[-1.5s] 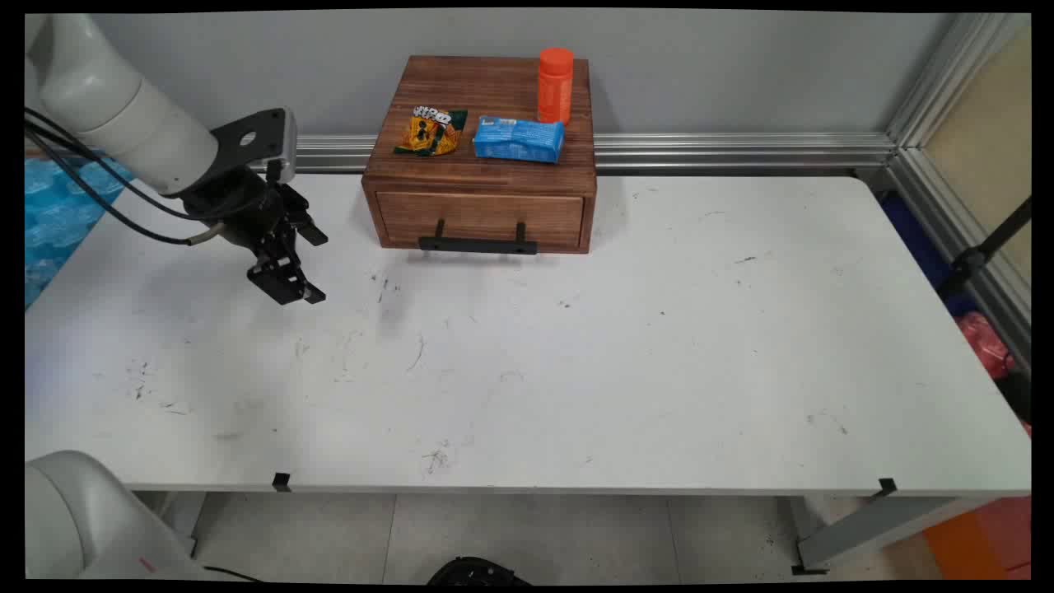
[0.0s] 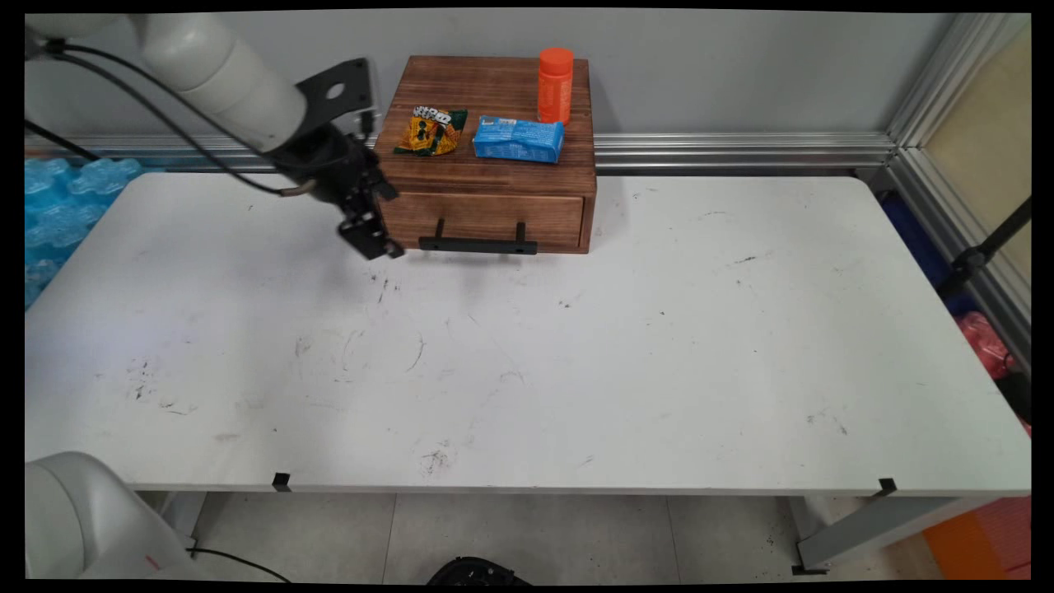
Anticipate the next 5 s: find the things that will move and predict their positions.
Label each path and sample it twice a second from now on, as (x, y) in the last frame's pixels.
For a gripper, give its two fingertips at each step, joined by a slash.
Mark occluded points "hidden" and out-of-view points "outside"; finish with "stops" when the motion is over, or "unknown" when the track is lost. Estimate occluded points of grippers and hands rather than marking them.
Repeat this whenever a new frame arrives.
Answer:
black two-finger gripper: (400, 252)/(395, 194) (429, 251)/(427, 194) (458, 251)/(459, 193) (480, 254)/(481, 196) (483, 260)/(483, 204) (485, 266)/(483, 210) (489, 272)/(486, 217) (492, 278)/(489, 224) (495, 284)/(492, 231) (490, 294)/(486, 240) (488, 304)/(483, 248)

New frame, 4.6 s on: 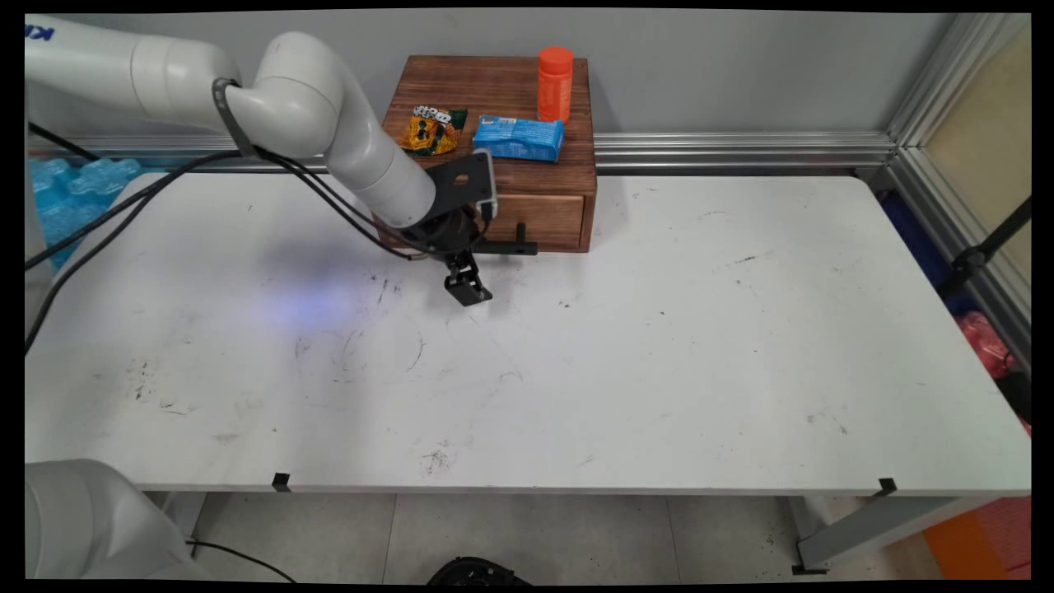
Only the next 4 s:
wooden drawer with black handle: (489, 171) (489, 177) (487, 186) (485, 197) (484, 210) (482, 230) (479, 253) (476, 271) (474, 287)
black two-finger gripper: (489, 296)/(484, 242) (488, 306)/(483, 250) (491, 318)/(486, 260) (489, 333)/(484, 275) (488, 352)/(483, 292) (489, 382)/(484, 319) (488, 414)/(483, 347) (481, 440)/(476, 370) (474, 463)/(469, 390)

